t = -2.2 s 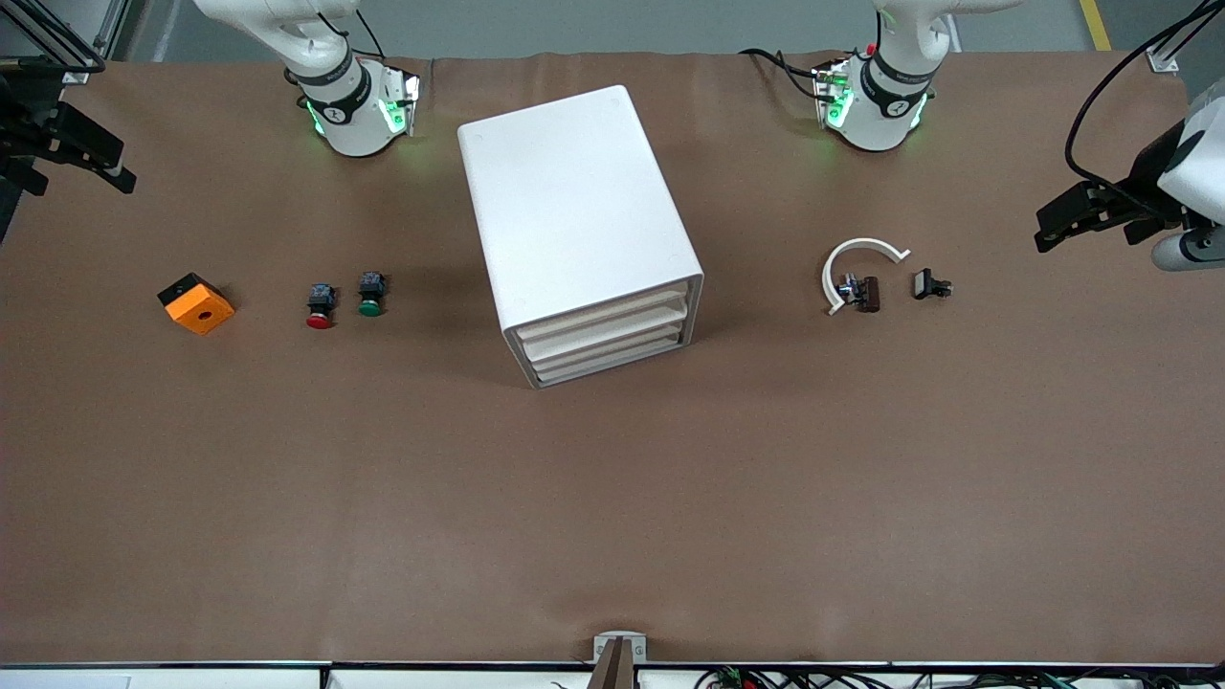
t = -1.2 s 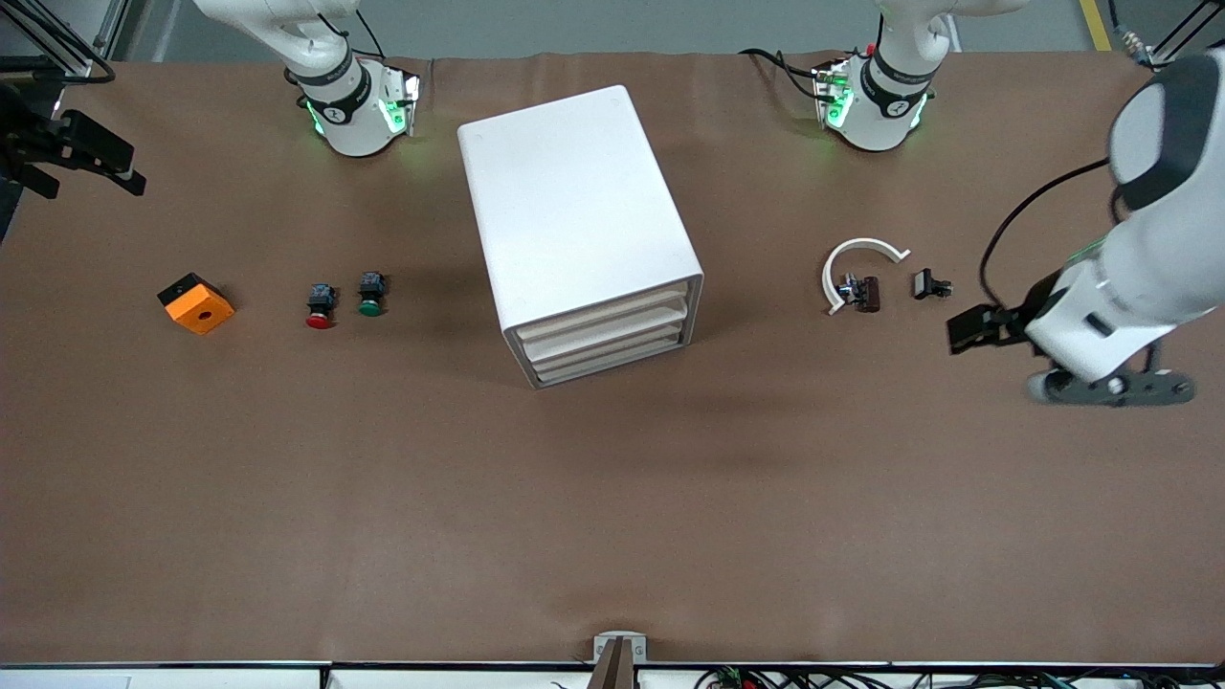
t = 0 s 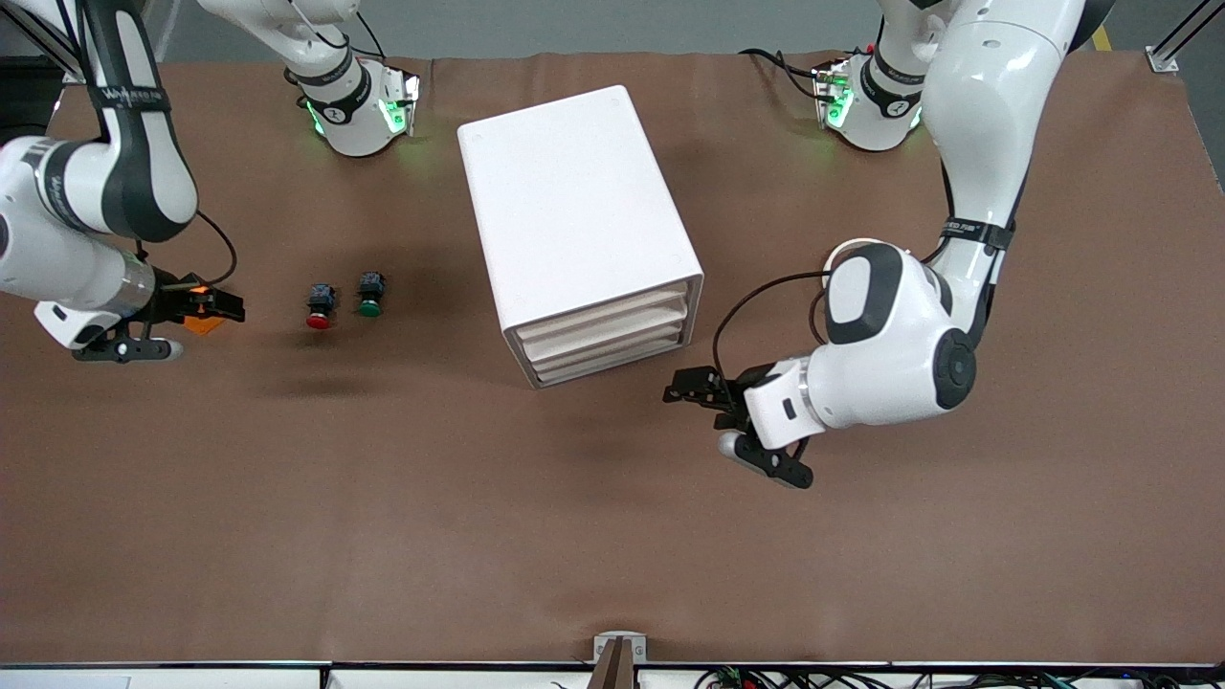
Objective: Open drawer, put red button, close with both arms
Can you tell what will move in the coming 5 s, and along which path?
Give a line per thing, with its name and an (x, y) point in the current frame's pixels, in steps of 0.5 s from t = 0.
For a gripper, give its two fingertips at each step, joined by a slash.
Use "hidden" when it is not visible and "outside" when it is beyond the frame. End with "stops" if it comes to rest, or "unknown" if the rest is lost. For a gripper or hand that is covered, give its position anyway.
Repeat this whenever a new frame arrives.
robot's left gripper: (666, 396)/(713, 422) (673, 359)/(716, 390) (659, 342)/(698, 371) (657, 338)/(682, 369) (605, 328)/(623, 350) (593, 329)/(606, 348) (595, 333)/(605, 348) (596, 332)/(606, 347) (594, 328)/(604, 340) stops
robot's right gripper: (183, 318)/(239, 316) (227, 337)/(277, 334) (261, 328)/(309, 325) (273, 310)/(320, 306) (278, 301)/(325, 297) (281, 304)/(328, 300) (289, 301)/(336, 296) (295, 298)/(340, 293) (309, 298)/(334, 296) (309, 305)/(330, 303) (287, 311)/(309, 306)

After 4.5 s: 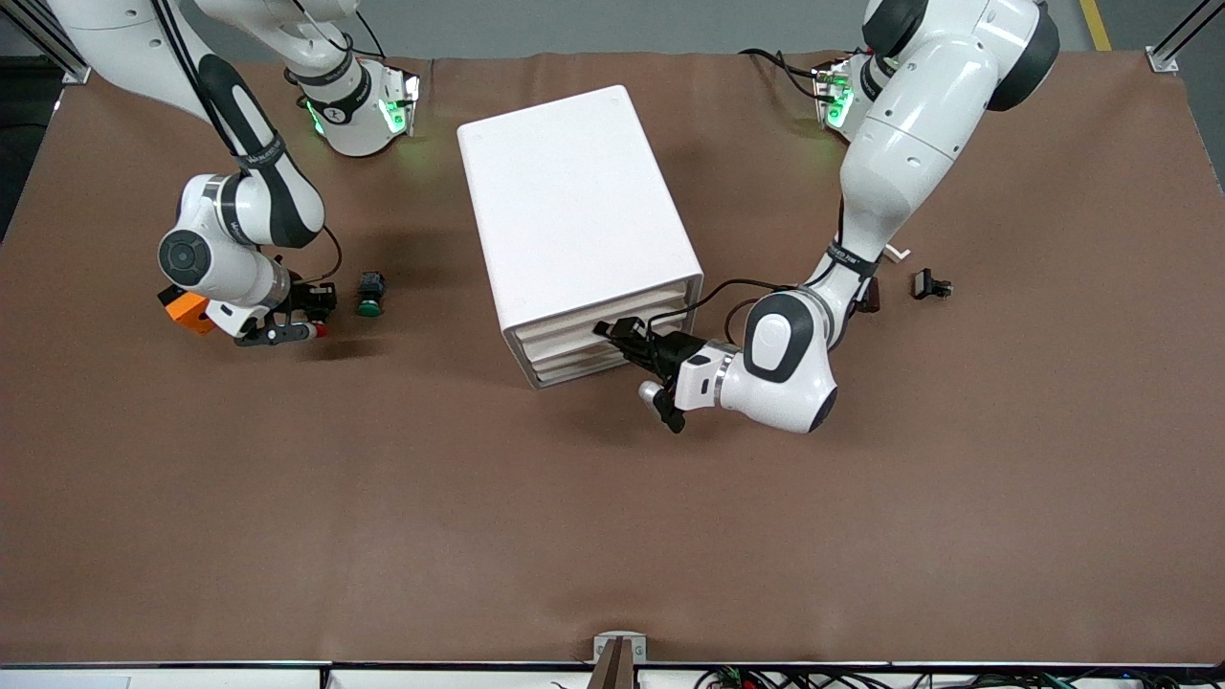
red push button: (318, 312) (300, 317) (327, 317) (387, 306) (426, 319) (449, 355) (500, 373) (551, 390) (571, 379) (590, 368) (599, 367)
white cabinet drawer: (588, 258) (592, 274) (599, 301) (605, 323) (609, 335) (612, 344) stops
robot's left gripper: (595, 328)/(597, 331) (599, 335)/(601, 338) (608, 371)/(611, 374) (613, 389)/(615, 391) (622, 417)/(627, 421) (661, 456)/(680, 469) (763, 488)/(794, 489) (884, 426)/(944, 421) (1028, 371)/(1103, 360) (1058, 293)/(1138, 282) (1033, 234)/(1110, 226)
robot's right gripper: (309, 306)/(329, 304) (286, 311)/(308, 305) (302, 314)/(325, 300) (368, 314)/(389, 293) (412, 316)/(433, 293) (433, 365)/(456, 340) (470, 415)/(492, 390) (536, 416)/(548, 389) (551, 435)/(550, 408) (581, 398)/(576, 372) (586, 388)/(581, 363)

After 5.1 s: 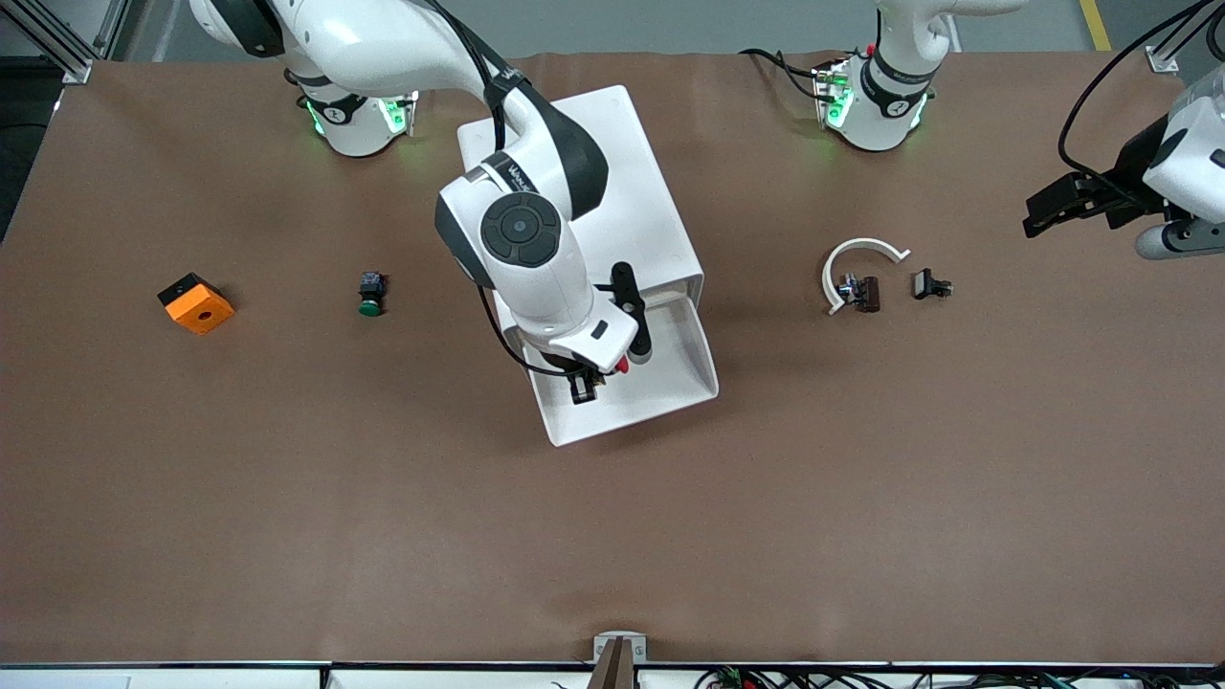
red push button: (601, 367) (605, 383) (618, 377) (618, 377) (615, 383) stops
robot's left gripper: (1029, 231)/(1105, 223) (1028, 231)/(1104, 222) (1032, 230)/(1109, 222) (1035, 231)/(1112, 223) (1036, 234)/(1114, 225) (1036, 235)/(1113, 225) (1036, 235)/(1113, 226) (1033, 236)/(1110, 226) (1034, 236)/(1112, 227) (1000, 279)/(1078, 273) (865, 436)/(931, 434)
robot's right gripper: (589, 392)/(583, 367) (592, 410)/(588, 386) (607, 401)/(602, 377) (608, 401)/(602, 377) (602, 404)/(598, 381) (601, 414)/(593, 374) (590, 413)/(585, 357) (594, 390)/(604, 331) (539, 333)/(567, 269) (395, 278)/(447, 219) (273, 244)/(337, 195)

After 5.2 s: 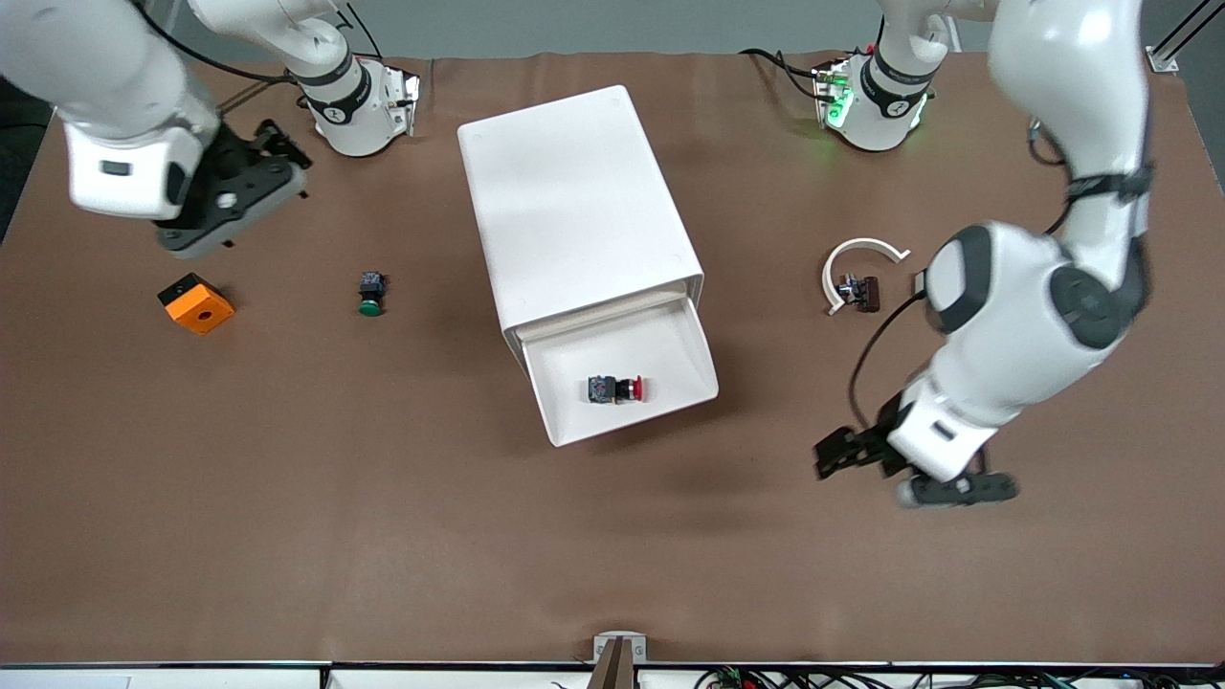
red push button: (614, 389) (614, 389) (614, 389) (614, 386) (611, 373) (604, 353) (598, 341) (592, 329) hidden hidden hidden
white cabinet drawer: (612, 344) (612, 344) (612, 344) (611, 342) (607, 329) (602, 308) (596, 294) (592, 280) (590, 271) (589, 264) (588, 258)
robot's left gripper: (817, 476)/(876, 474) (677, 496)/(726, 496) (624, 467)/(656, 465) (611, 451)/(638, 447) (610, 431)/(638, 426) (605, 400)/(638, 394) (594, 388)/(639, 381) (583, 375)/(631, 369) (571, 354)/(619, 345) (569, 352)/(617, 341) (626, 402)/(677, 391)
robot's right gripper: (230, 238)/(298, 193) (163, 241)/(236, 205) (134, 226)/(218, 217) (90, 233)/(173, 232) (47, 238)/(130, 234) (45, 238)/(128, 234) (43, 237)/(123, 233) (57, 241)/(134, 236) (53, 243)/(131, 238) (39, 241)/(120, 236) (40, 240)/(120, 236)

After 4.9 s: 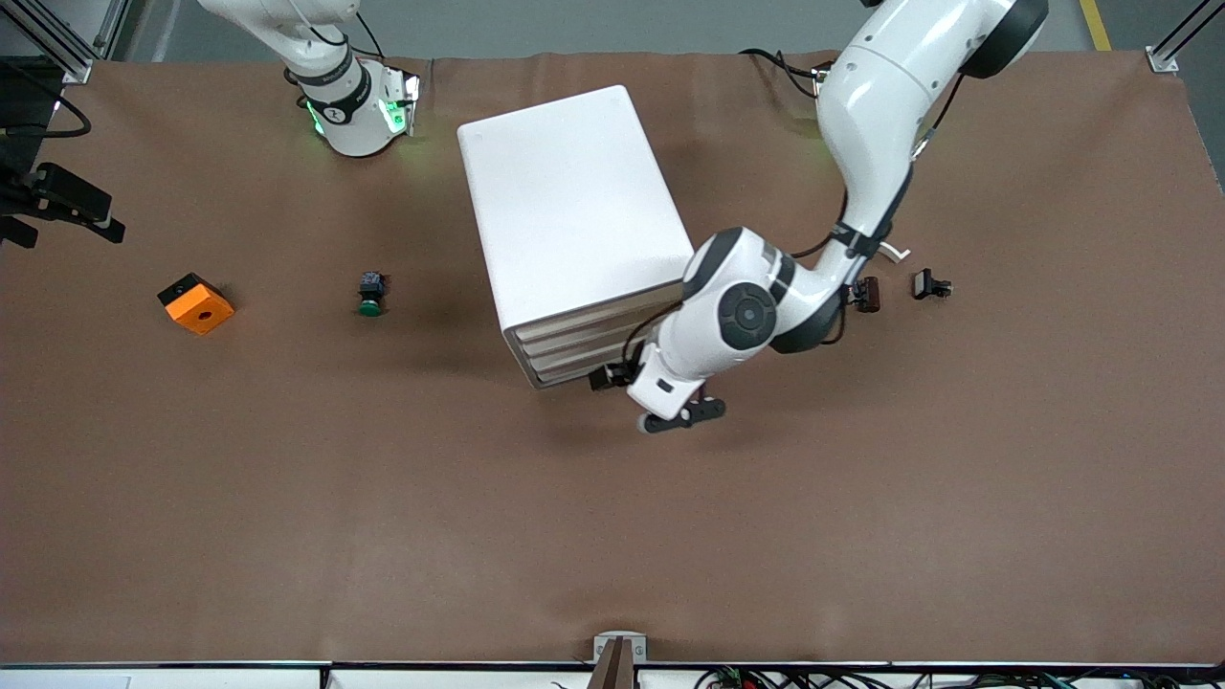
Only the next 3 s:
robot's left gripper: (598, 384)/(647, 373) (790, 434)/(848, 419) (966, 378)/(1036, 361) (1050, 279)/(1131, 262) (1045, 232)/(1128, 217) stops

